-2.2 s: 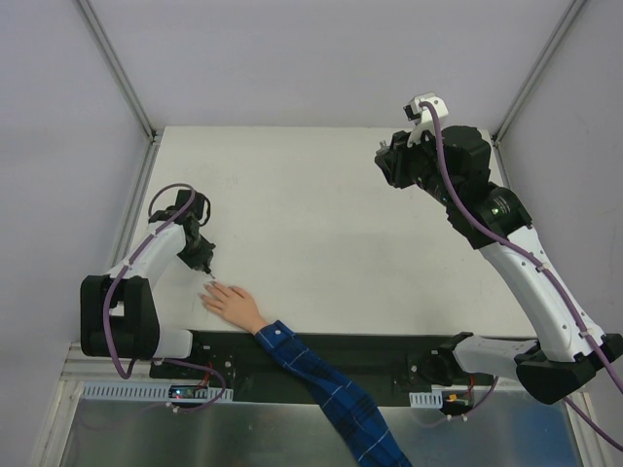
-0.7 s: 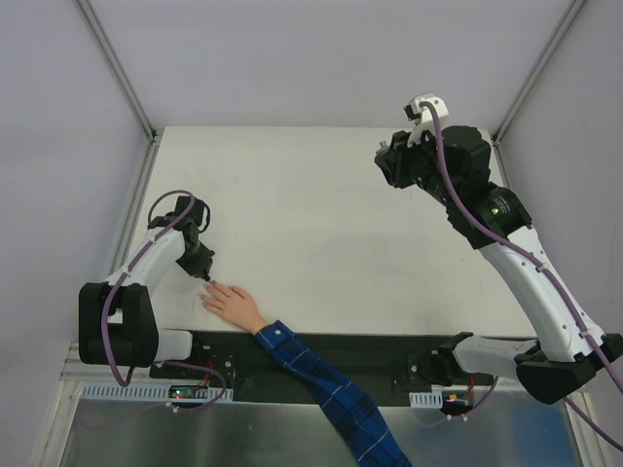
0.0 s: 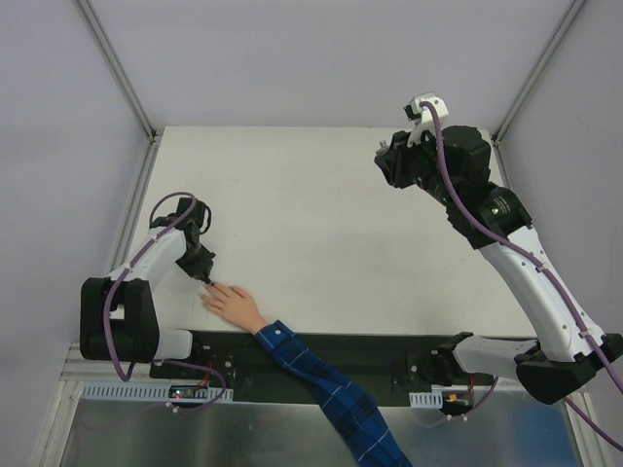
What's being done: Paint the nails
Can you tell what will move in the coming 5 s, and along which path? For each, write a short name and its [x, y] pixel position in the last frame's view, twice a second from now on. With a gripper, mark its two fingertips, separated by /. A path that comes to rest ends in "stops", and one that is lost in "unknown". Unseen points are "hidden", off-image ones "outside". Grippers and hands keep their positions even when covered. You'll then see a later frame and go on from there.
nail polish brush with black cap: [207, 279] [207, 275] [207, 270] [207, 270] [207, 271] [207, 274] [207, 275] [207, 274] [206, 257] [226, 215] [287, 213]
small glass nail polish bottle: [384, 150] [384, 150] [384, 150] [384, 150] [384, 150] [383, 150] [383, 150] [383, 152] [386, 156] [391, 178] [382, 216]
robot's left gripper: [202, 277]/[204, 276] [203, 275]/[205, 273] [202, 267]/[204, 265] [202, 274]/[204, 273] [202, 272]/[204, 270] [203, 268]/[204, 266] [202, 274]/[204, 272] [204, 270]/[206, 268] [199, 258]/[201, 257] [221, 210]/[223, 208] [299, 220]/[301, 220]
robot's right gripper: [378, 158]/[385, 155] [378, 158]/[385, 155] [378, 158]/[385, 155] [378, 158]/[385, 155] [378, 158]/[385, 155] [378, 158]/[385, 155] [377, 158]/[384, 156] [377, 159]/[384, 157] [381, 161]/[388, 158] [384, 183]/[390, 180] [373, 268]/[376, 262]

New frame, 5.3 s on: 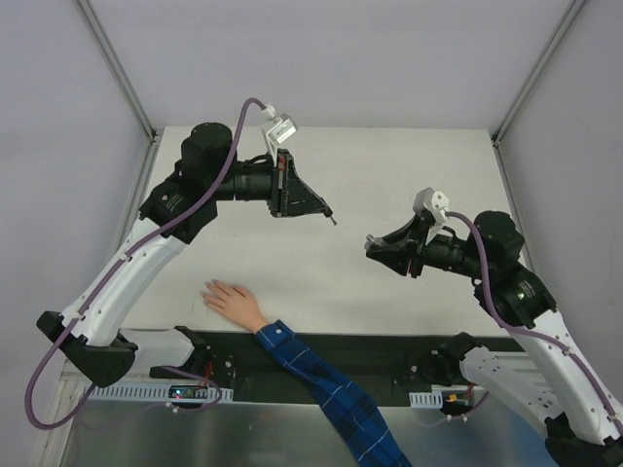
nail polish brush with black cap: [328, 213] [348, 203] [353, 205] [358, 209] stops
small glass nail polish bottle: [375, 242] [369, 231] stops
robot's left gripper: [326, 205]/[327, 206] [345, 192]/[346, 193] [352, 198]/[353, 200] [357, 201]/[358, 203] stops
robot's right gripper: [367, 251]/[370, 244] [361, 242]/[364, 234] [364, 235]/[367, 228] stops

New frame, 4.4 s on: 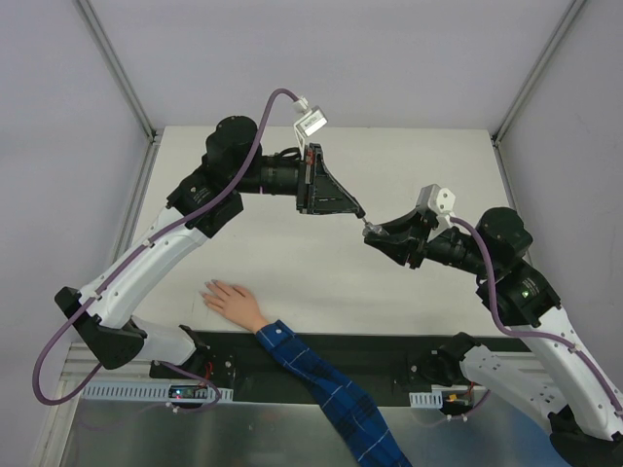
nail polish brush with black cap: [360, 213] [360, 213] [360, 213] [361, 212] [362, 214] [363, 215] [363, 217] [365, 221] [370, 220] [348, 197] [334, 236]
small glass nail polish bottle: [374, 231] [373, 231] [373, 232] [373, 232] [374, 232] [375, 232] [375, 233] [375, 233] [376, 228] [351, 206] [333, 244]
robot's left gripper: [359, 205]/[360, 207] [359, 205]/[360, 207] [359, 205]/[360, 207] [359, 205]/[360, 207] [361, 205]/[362, 207] [362, 206]/[363, 208] [362, 209]/[363, 210] [363, 212]/[364, 213] [368, 216]/[369, 217] [353, 192]/[355, 194] [337, 232]/[336, 236]
robot's right gripper: [365, 237]/[368, 229] [365, 238]/[368, 230] [365, 239]/[368, 231] [367, 239]/[370, 231] [365, 239]/[368, 231] [366, 239]/[368, 231] [366, 241]/[369, 233] [366, 240]/[369, 232] [365, 235]/[369, 228] [341, 210]/[345, 203] [324, 248]/[323, 239]

